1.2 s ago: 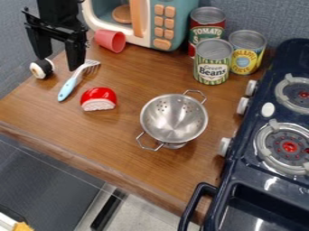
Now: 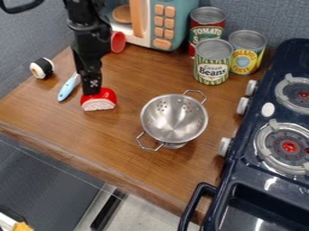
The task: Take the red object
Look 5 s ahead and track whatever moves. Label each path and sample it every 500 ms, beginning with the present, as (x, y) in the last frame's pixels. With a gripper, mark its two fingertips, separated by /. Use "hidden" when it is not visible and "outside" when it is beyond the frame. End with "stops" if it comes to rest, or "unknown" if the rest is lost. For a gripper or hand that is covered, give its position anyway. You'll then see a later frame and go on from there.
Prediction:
red and white toy sushi: (98, 99) (99, 99) (99, 98) (105, 95) (119, 92) (129, 92) (129, 94) (111, 88) (77, 84) (61, 87) (61, 90)
black robot gripper: (83, 73)/(92, 94) (88, 80)/(95, 97) (92, 86)/(97, 100) (100, 89)/(104, 101) (113, 88)/(116, 99) (122, 87)/(125, 98) (124, 88)/(126, 100) (104, 83)/(107, 95) (70, 80)/(79, 92) (52, 77)/(67, 98) (52, 81)/(68, 102)

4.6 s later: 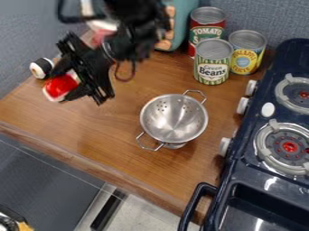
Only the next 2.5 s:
red and white toy sushi: (61, 86) (61, 92) (62, 109) (63, 124) stops
black robot gripper: (52, 76)/(67, 99) (52, 82)/(68, 103) (54, 83)/(76, 103) (53, 84)/(82, 103) (40, 82)/(73, 98) (35, 88)/(70, 105)

